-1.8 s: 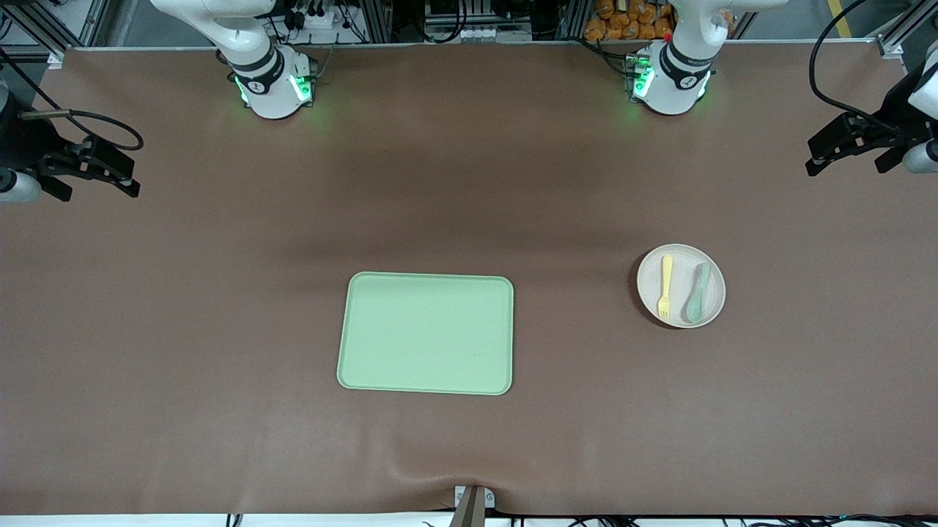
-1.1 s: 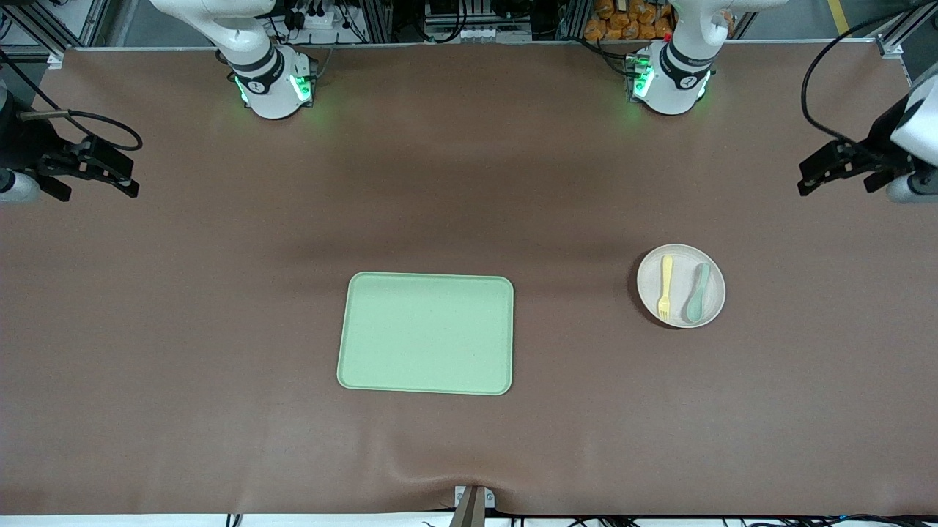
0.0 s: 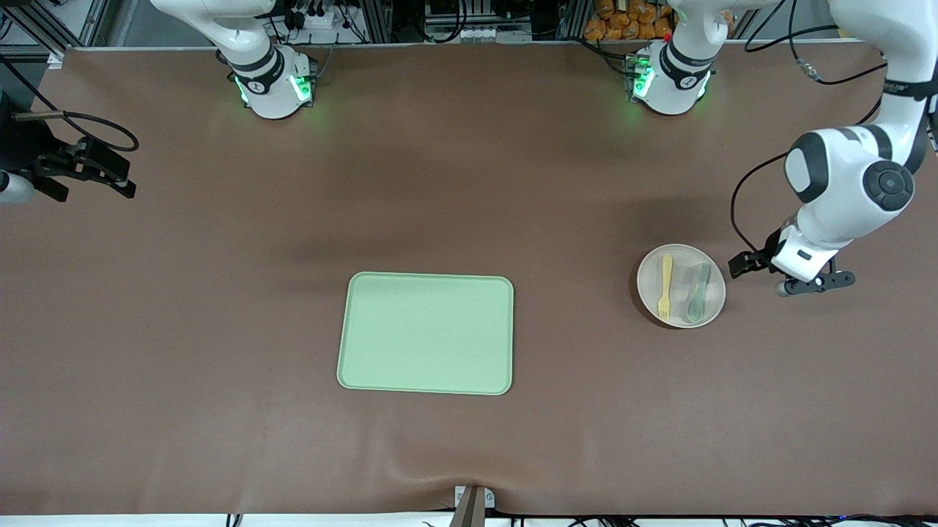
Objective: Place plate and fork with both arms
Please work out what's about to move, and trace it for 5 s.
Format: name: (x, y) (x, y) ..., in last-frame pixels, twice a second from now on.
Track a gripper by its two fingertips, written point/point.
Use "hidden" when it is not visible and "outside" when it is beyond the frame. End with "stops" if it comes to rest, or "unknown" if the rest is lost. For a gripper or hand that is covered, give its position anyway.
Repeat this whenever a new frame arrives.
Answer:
round beige plate: (682, 285) (682, 285) (682, 285) (681, 286) (671, 306) (639, 322) (577, 330) (492, 331) (450, 329) (443, 327) (441, 325)
yellow fork: (665, 287) (665, 287) (665, 287) (665, 287) (665, 312) (635, 328) (573, 336) (488, 337) (447, 334) (440, 330) (438, 328)
pale green spoon: (699, 293) (699, 293) (699, 293) (699, 293) (690, 308) (660, 324) (600, 334) (514, 338) (470, 337) (462, 333) (460, 331)
robot's left gripper: (734, 275)/(770, 269) (719, 287)/(745, 280) (715, 286)/(735, 280) (716, 287)/(727, 284) (706, 296)/(709, 295) (685, 309)/(686, 308) (626, 322)/(627, 322) (525, 327)/(527, 327) (490, 329)/(492, 329) (482, 322)/(483, 322) (484, 334)/(513, 337)

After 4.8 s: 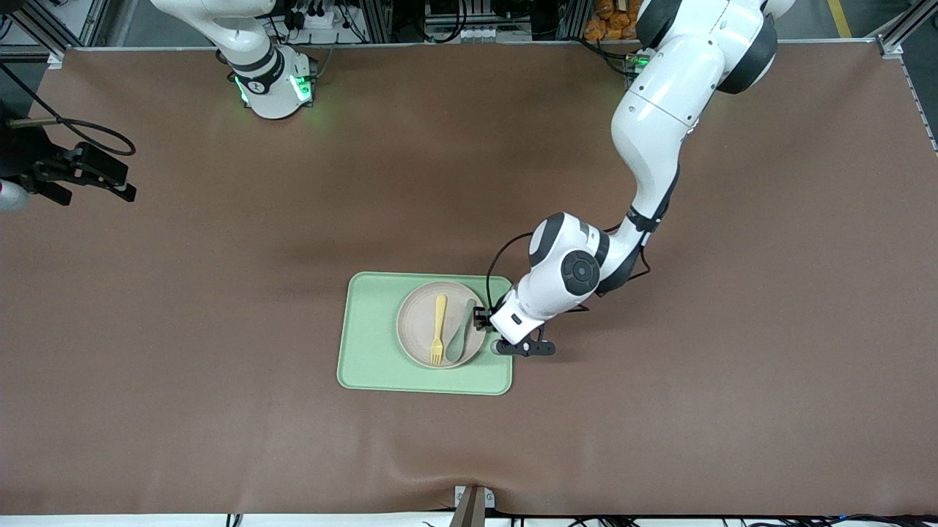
robot's left gripper: (477, 326)/(492, 327) (539, 324)/(585, 329) (746, 280)/(802, 276) (824, 224)/(882, 215) (829, 224)/(886, 213) (809, 221)/(871, 213) (818, 195)/(882, 186) (810, 193)/(872, 185) (793, 192)/(855, 187) stops
robot's right gripper: (72, 199)/(131, 196) (84, 203)/(143, 197) (137, 232)/(192, 222) (223, 291)/(275, 280) (326, 317)/(375, 311) (396, 328)/(440, 324) (408, 325)/(446, 321) (411, 332)/(442, 330) (415, 332)/(443, 330) stops

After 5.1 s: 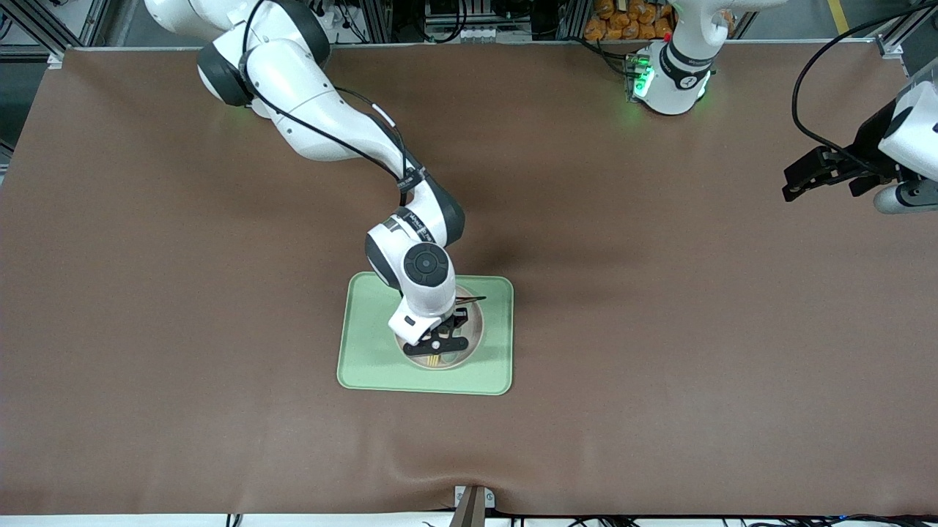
yellow fork: (437, 329) (433, 333) (392, 340) (368, 342) stops
robot's right gripper: (425, 332)/(443, 331) (428, 331)/(435, 331) (394, 347)/(402, 347) (361, 348)/(368, 348) (371, 340)/(378, 340) (365, 338)/(373, 338) (336, 339)/(373, 338) (282, 345)/(328, 348) (202, 317)/(255, 324) (119, 272)/(176, 275) (95, 204)/(153, 207)

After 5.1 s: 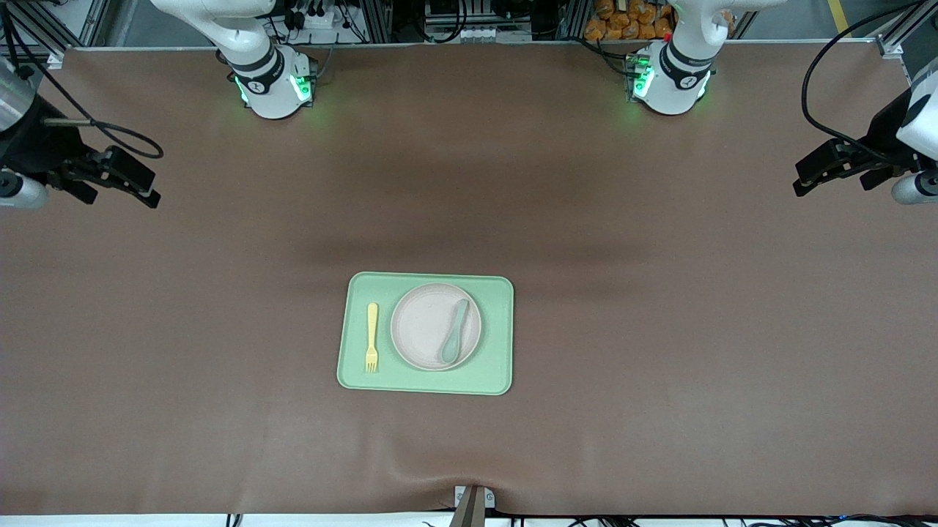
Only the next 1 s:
robot's right gripper: (95, 200)/(154, 203) (75, 209)/(135, 212) (69, 215)/(133, 214)

